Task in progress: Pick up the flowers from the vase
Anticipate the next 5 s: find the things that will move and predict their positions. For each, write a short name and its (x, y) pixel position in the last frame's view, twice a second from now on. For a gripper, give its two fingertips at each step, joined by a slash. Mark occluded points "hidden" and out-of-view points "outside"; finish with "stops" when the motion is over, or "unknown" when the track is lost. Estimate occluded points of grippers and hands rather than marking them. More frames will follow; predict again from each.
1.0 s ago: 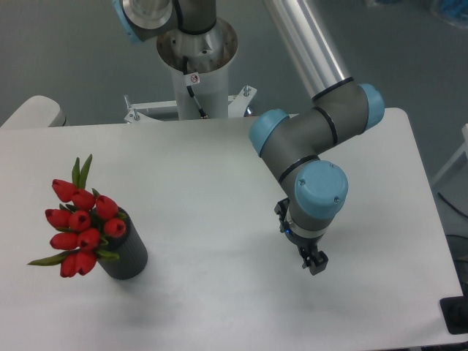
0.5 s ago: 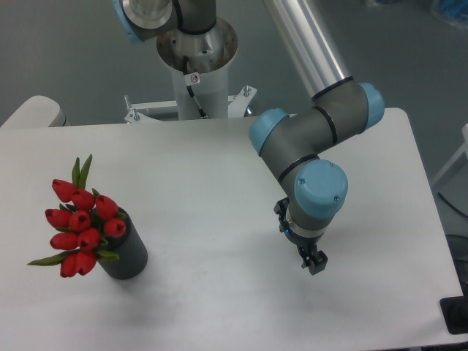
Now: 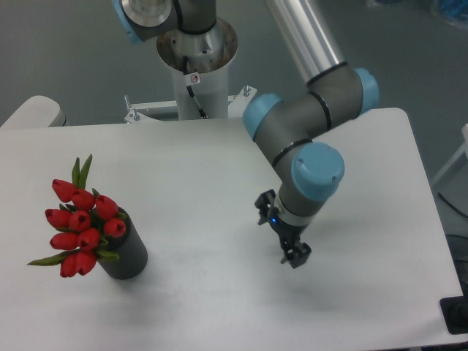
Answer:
red tulip bouquet: (86, 230) (86, 230) (86, 230) (86, 230) (84, 229) (78, 229) (71, 224) (71, 226) (66, 222) (58, 216) (78, 217)
gripper: (284, 260)/(263, 224) (245, 246)/(222, 210) (204, 238)/(178, 202) (149, 235)/(126, 195) (115, 235)/(95, 193) (94, 241)/(76, 198) (83, 234)/(77, 220) (87, 231)/(83, 224) (77, 223)/(72, 216) (60, 218)/(55, 210) (75, 223)/(69, 214)

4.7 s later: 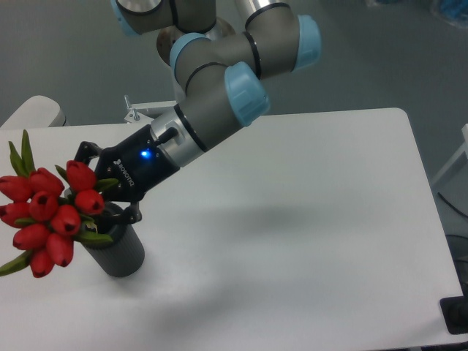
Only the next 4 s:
red tulip bouquet: (57, 215) (95, 218) (143, 226) (197, 249) (230, 263) (247, 262) (263, 261) (267, 262) (269, 265)
gripper: (60, 218)/(55, 209) (94, 225)/(88, 216) (134, 228)/(127, 219) (203, 265)/(197, 258) (248, 274)/(241, 268) (258, 261)/(253, 256) (268, 256)/(263, 252) (274, 258)/(270, 254) (276, 261)/(273, 257)

